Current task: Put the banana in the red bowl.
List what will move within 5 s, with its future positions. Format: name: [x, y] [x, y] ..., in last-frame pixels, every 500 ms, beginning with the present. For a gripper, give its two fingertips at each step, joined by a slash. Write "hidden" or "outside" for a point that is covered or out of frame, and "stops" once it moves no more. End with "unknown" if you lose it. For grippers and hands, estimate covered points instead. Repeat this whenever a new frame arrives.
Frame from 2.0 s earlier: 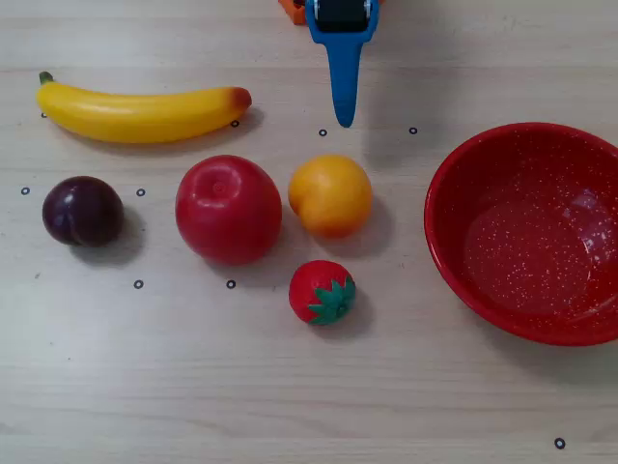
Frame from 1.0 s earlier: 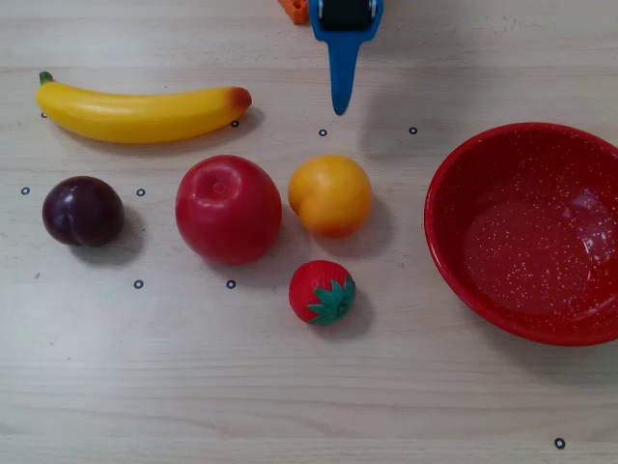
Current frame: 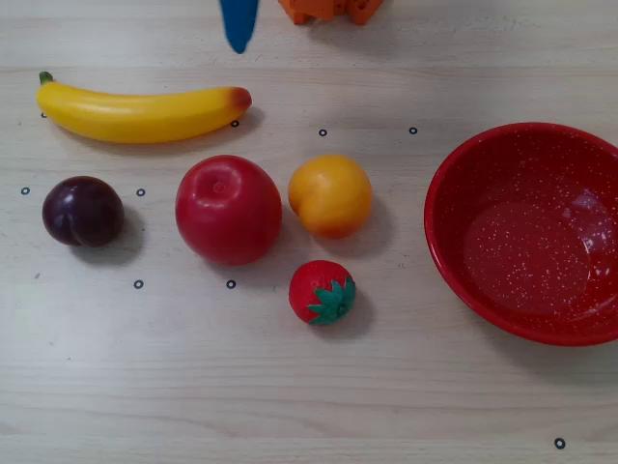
blue robot gripper: [238, 52]/[241, 44] [195, 78]/[212, 22] [155, 97]/[182, 21] [117, 111]/[152, 35] [84, 129]/[126, 52] [97, 140]/[130, 61] [115, 153]/[137, 72] [120, 160]/[139, 81] [125, 167]/[140, 90] [130, 167]/[141, 95] [135, 162]/[140, 98]

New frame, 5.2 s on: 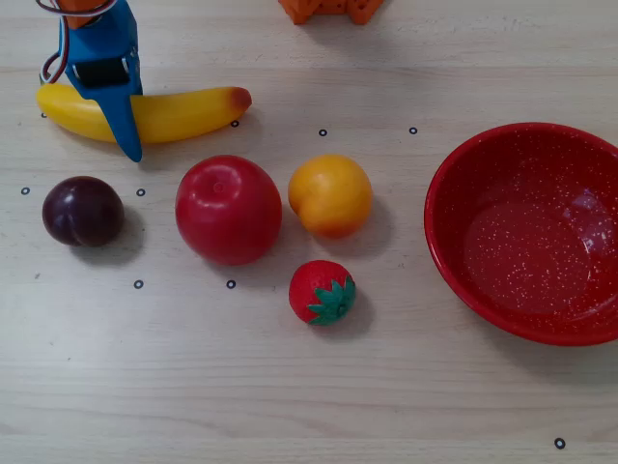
yellow banana: [143, 115] [143, 99] [144, 83] [140, 66] [151, 53] [294, 78] [477, 118] [518, 193] [552, 213] [552, 222] [550, 221]
blue robot gripper: [137, 160]/[140, 99] [143, 145]/[144, 84] [150, 129]/[148, 70] [151, 113]/[148, 56] [167, 108]/[164, 46] [334, 131]/[321, 66] [542, 149]/[489, 96] [586, 203]/[529, 165] [613, 225]/[540, 182] [616, 199]/[566, 159] [499, 148]/[472, 123]

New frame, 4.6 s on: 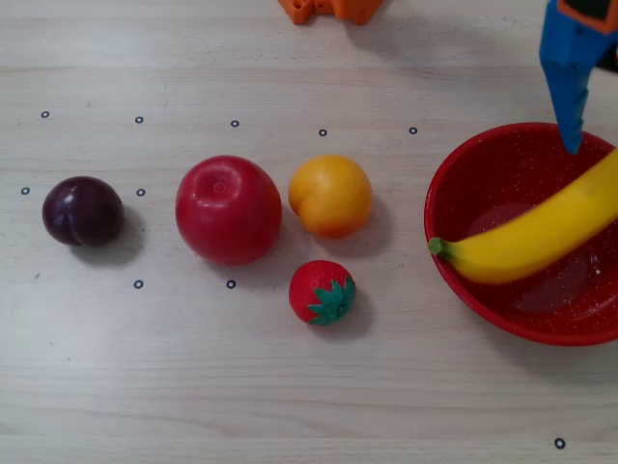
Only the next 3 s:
blue robot gripper: [616, 191]/[573, 153] [469, 137]/[447, 116] [344, 94]/[341, 87] [316, 101]/[316, 94] [314, 109]/[315, 102] [319, 118]/[320, 111] [324, 126]/[325, 119]

